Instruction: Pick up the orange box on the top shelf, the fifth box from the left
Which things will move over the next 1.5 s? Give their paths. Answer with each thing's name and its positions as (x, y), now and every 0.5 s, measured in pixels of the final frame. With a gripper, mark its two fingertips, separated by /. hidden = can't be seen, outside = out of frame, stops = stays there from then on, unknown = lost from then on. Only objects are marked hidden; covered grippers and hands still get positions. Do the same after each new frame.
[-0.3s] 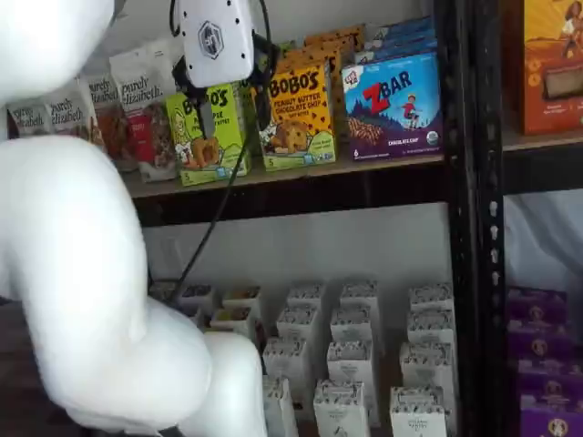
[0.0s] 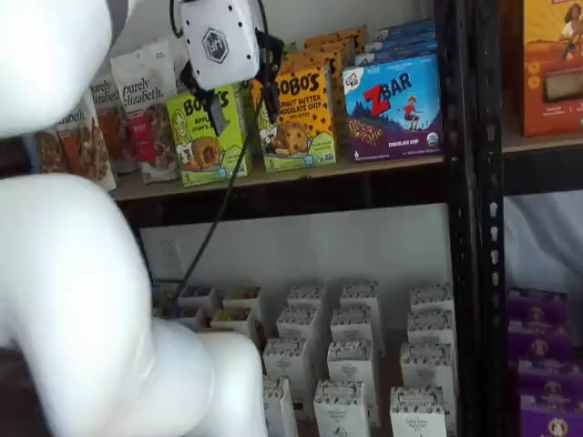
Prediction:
gripper: (224, 126)/(274, 115) (225, 126)/(274, 116) (228, 119)/(277, 111) (239, 97)/(286, 92)

